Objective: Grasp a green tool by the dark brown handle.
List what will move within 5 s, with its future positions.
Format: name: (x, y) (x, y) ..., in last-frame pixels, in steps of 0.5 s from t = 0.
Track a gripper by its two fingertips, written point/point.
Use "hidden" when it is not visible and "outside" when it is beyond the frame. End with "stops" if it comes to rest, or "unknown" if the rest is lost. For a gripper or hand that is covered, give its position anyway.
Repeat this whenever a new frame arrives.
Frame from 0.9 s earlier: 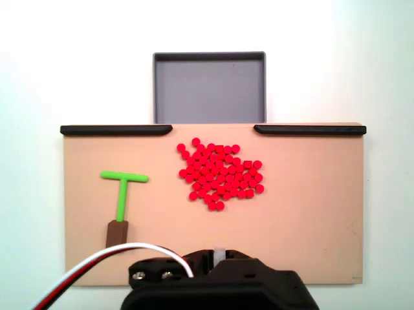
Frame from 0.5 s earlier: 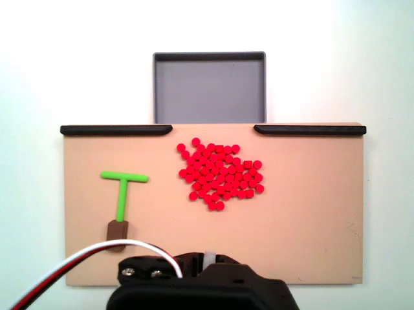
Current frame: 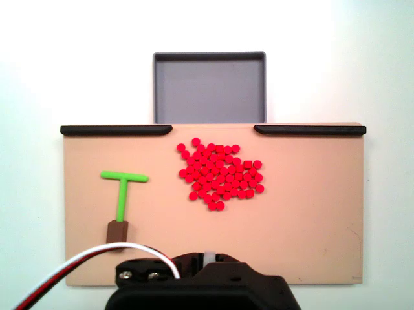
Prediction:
green T-shaped tool with brown handle: (121, 209) (121, 209) (121, 209) (121, 209) (121, 209) (121, 209) (121, 209) (121, 209) (121, 209) (126, 208) (127, 217)
black robot gripper: (206, 253)/(213, 253) (206, 259)/(213, 259) (159, 262)/(165, 262) (111, 264)/(118, 265) (104, 258)/(119, 260) (98, 245)/(124, 248) (100, 241)/(129, 243) (108, 236)/(133, 239) (112, 234)/(135, 236) (114, 235)/(135, 236) (114, 245)/(138, 246)

